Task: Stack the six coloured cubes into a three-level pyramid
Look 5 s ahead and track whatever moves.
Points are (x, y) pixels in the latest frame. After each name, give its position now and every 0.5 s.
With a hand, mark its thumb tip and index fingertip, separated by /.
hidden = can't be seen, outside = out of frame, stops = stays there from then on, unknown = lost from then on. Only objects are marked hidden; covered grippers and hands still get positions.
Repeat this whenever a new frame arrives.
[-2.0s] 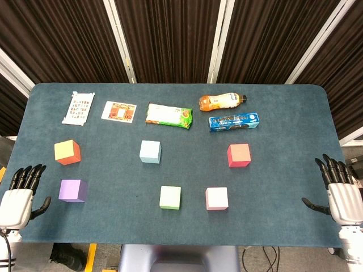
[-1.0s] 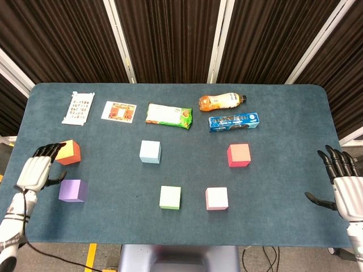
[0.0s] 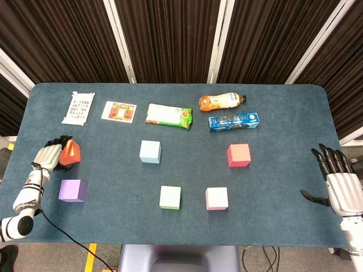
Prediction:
orange cube with yellow top: (67, 152) (68, 152) (90, 148) (123, 145) (132, 148) (134, 151) stops
left robot hand: (72, 165)/(72, 137) (69, 163)/(66, 136) (88, 156)/(90, 135) (121, 154)/(127, 133) (132, 156)/(137, 136) (134, 158)/(139, 138) (136, 159)/(141, 138) (137, 158)/(142, 138) (136, 159)/(143, 133) (130, 158)/(137, 130) (105, 161)/(108, 131)
right robot hand: (301, 191)/(312, 149) (302, 192)/(313, 150) (302, 193)/(314, 152) (301, 194)/(313, 153) (305, 195)/(318, 154) (306, 196)/(319, 155) (308, 196)/(322, 155) (309, 196)/(324, 155) (309, 196)/(323, 155) (296, 194)/(303, 152) (260, 176)/(258, 139)

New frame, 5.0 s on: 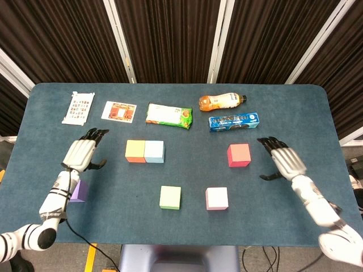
red cube: (239, 155) (239, 155) (237, 155) (209, 151) (187, 151) (178, 151) (174, 152) (171, 152) stops
left robot hand: (105, 161)/(108, 131) (100, 167)/(103, 137) (100, 167)/(103, 137) (104, 171)/(109, 141) (106, 172)/(111, 143) (107, 173)/(112, 144) (107, 174)/(112, 144) (106, 174)/(112, 144) (106, 174)/(112, 145) (107, 175)/(113, 146) (109, 173)/(117, 145)
right robot hand: (260, 176)/(258, 139) (245, 166)/(242, 137) (238, 165)/(238, 142) (211, 160)/(210, 135) (187, 160)/(186, 137) (179, 160)/(177, 138) (175, 160)/(174, 138) (173, 160)/(172, 138) (172, 161)/(171, 138) (172, 161)/(169, 133) (178, 160)/(172, 128)

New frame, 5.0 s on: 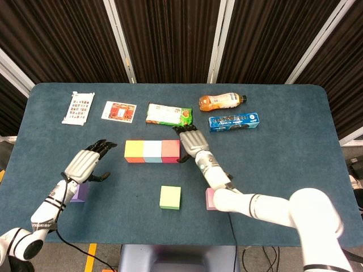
orange cube with yellow top: (134, 151) (134, 151) (136, 151) (141, 151) stops
light blue cube: (153, 152) (153, 152) (154, 152) (159, 152) stops
red cube: (171, 151) (171, 151) (173, 151) (177, 152) stops
purple cube: (73, 191) (73, 191) (73, 191) (73, 191) (73, 191) (73, 191) (73, 191) (79, 185) (107, 160) (138, 150) (150, 147)
left robot hand: (109, 173)/(117, 145) (115, 171)/(123, 146) (116, 170)/(123, 144) (113, 167)/(120, 140) (83, 179)/(87, 152) (68, 195)/(71, 167) (71, 204)/(75, 174) (77, 195)/(81, 173) (104, 170)/(108, 147) (136, 158)/(141, 136) (148, 155)/(153, 133)
right robot hand: (178, 160)/(172, 128) (222, 155)/(223, 117) (242, 158)/(244, 119) (246, 160)/(249, 121) (266, 170)/(271, 130) (278, 178)/(285, 137) (279, 181)/(286, 140) (280, 182)/(288, 141) (284, 184)/(293, 142) (289, 185)/(298, 144) (291, 185)/(301, 144)

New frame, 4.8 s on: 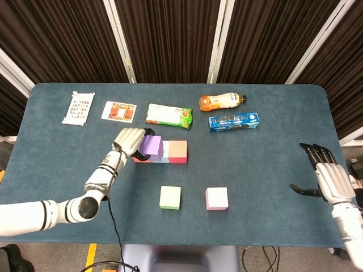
left robot hand: (149, 156)/(154, 134) (147, 153)/(151, 131) (146, 152)/(148, 130) (147, 151)/(149, 129) (149, 151)/(151, 130) (149, 152)/(151, 131) (149, 152)/(152, 129) stops
right robot hand: (290, 185)/(300, 144) (292, 185)/(302, 144) (293, 185)/(303, 144) (294, 185)/(304, 144) (294, 185)/(305, 144) (295, 185)/(307, 144) (296, 185)/(308, 144) (297, 185)/(309, 144) stops

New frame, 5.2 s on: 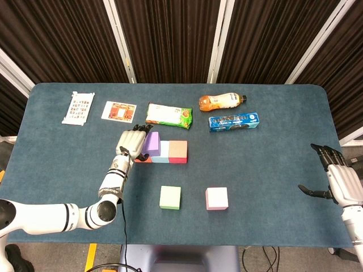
pale pink cube: (217, 198) (217, 198) (217, 198) (217, 198) (217, 198) (217, 198) (217, 198) (217, 198) (216, 198) (213, 189) (200, 161)
left robot hand: (148, 155)/(152, 126) (147, 153)/(150, 123) (147, 152)/(152, 127) (148, 153)/(154, 130) (148, 154)/(155, 128) (143, 155)/(150, 124) (117, 155)/(120, 122) (87, 169)/(86, 139) (77, 181)/(76, 151) (77, 182)/(76, 152) (74, 183)/(70, 153)
right robot hand: (298, 186)/(311, 144) (299, 186)/(312, 144) (299, 186)/(312, 145) (299, 186)/(313, 145) (299, 186)/(313, 145) (295, 189)/(307, 148) (269, 202)/(269, 161) (235, 211)/(228, 173) (221, 212)/(215, 181) (215, 201)/(215, 176) (203, 172)/(203, 146)

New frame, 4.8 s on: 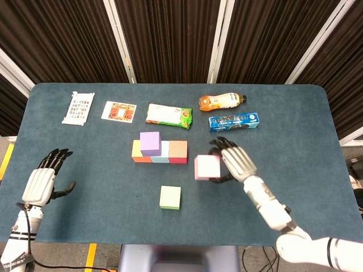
pale pink cube: (207, 168) (190, 150) (177, 142) (172, 144) stops
left robot hand: (75, 182)/(72, 152) (72, 184)/(68, 154) (69, 185)/(65, 156) (69, 186)/(64, 157) (69, 187)/(64, 158) (69, 188)/(64, 160) (71, 189)/(66, 160) (81, 180)/(81, 154) (104, 151)/(110, 140) (124, 134)/(129, 134) (132, 135)/(136, 135)
right robot hand: (210, 180)/(209, 152) (193, 161)/(193, 135) (179, 151)/(179, 127) (174, 153)/(173, 130) (172, 153)/(172, 130) (171, 154)/(171, 130) (172, 155)/(169, 126) (180, 153)/(178, 119) (209, 149)/(212, 110) (233, 148)/(240, 107) (238, 148)/(246, 109)

